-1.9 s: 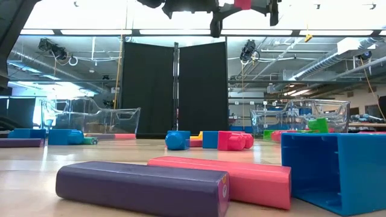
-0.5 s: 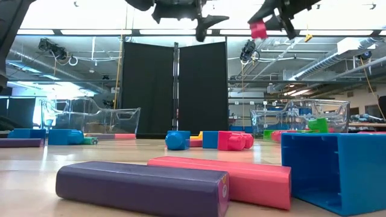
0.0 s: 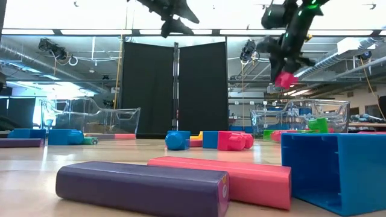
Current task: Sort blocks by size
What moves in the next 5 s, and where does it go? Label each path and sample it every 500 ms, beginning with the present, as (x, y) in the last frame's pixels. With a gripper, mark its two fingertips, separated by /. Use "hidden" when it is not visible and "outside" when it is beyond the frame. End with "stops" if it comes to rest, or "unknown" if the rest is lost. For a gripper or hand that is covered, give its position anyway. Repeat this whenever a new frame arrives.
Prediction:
red toy block: (286, 80) (285, 109) (285, 124) stops
small blue toy block: (216, 140) (216, 140) (216, 140) (216, 140) (216, 140) (216, 140) (216, 140) (216, 140) (216, 140) (224, 117) (283, 50)
red toy block: (235, 141) (235, 141) (235, 141) (235, 141) (235, 141) (235, 141) (235, 141) (235, 141) (241, 142) (245, 141) (245, 141)
robot's left gripper: (194, 34)/(199, 23) (169, 50)/(174, 40) (155, 51)/(160, 41) (146, 52)/(152, 45) (135, 42)/(141, 36) (136, 38)/(141, 29) (128, 41)/(131, 30) (128, 41)/(131, 31) (128, 41)/(131, 30) (129, 40)/(132, 29) (141, 29)/(144, 16)
robot's right gripper: (272, 82)/(279, 84) (272, 114)/(279, 115) (267, 114)/(280, 115) (260, 80)/(270, 84) (228, 33)/(235, 43) (204, 45)/(210, 52) (203, 95)/(210, 101) (198, 107)/(205, 111) (212, 146)/(216, 145) (216, 133)/(219, 133) (253, 46)/(258, 52)

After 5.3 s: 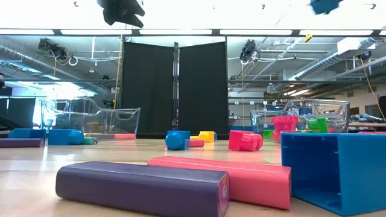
robot's left gripper: (143, 26)/(145, 16) (153, 17)/(154, 7) (154, 19)/(156, 9) (155, 18)/(156, 8) (155, 18)/(156, 8) (155, 18)/(156, 8) (154, 17)/(155, 6) (159, 9)/outside (158, 10)/outside (165, 22)/(173, 11) (178, 61)/(197, 52)
robot's right gripper: (319, 3)/(326, 13) outside outside outside outside outside outside (369, 22)/(374, 32) (367, 27)/(372, 36) (378, 33)/(381, 40) outside

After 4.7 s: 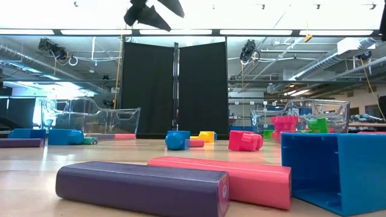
small blue toy block: (177, 140) (177, 140) (177, 140) (177, 140) (175, 140) (177, 138) (193, 85) (209, 32) (218, 0) hidden hidden
robot's left gripper: (172, 31)/(185, 18) (177, 86)/(201, 76) (164, 124)/(194, 120) (164, 146)/(194, 144) (171, 146)/(186, 144) (174, 143)/(188, 142) (192, 97)/(204, 92) (219, 18)/(227, 6) outside outside outside
robot's right gripper: outside outside outside outside outside outside outside outside outside/(370, 32) outside/(308, 15) outside

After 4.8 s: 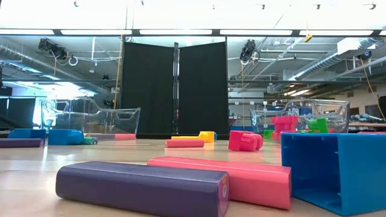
robot's left gripper: outside outside outside outside outside outside outside outside outside (209, 8)/outside (206, 16)/outside

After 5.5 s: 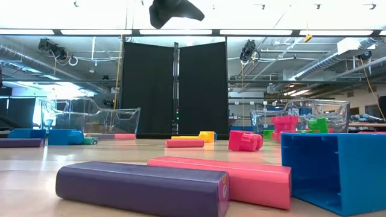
hollow blue toy block: (343, 172) (343, 172) (343, 172) (343, 172) (343, 172) (343, 172) (343, 172) (342, 170) (316, 133) hidden hidden
robot's left gripper: (202, 16)/outside (198, 11)/outside outside outside outside (306, 27)/outside (305, 112)/(381, 96) (294, 164)/(364, 175) (308, 149)/(349, 149) (258, 40)/(277, 30) outside

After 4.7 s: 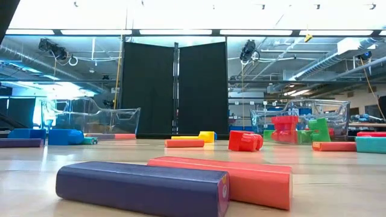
robot's left gripper: outside outside outside outside outside outside outside outside outside outside (184, 1)/outside

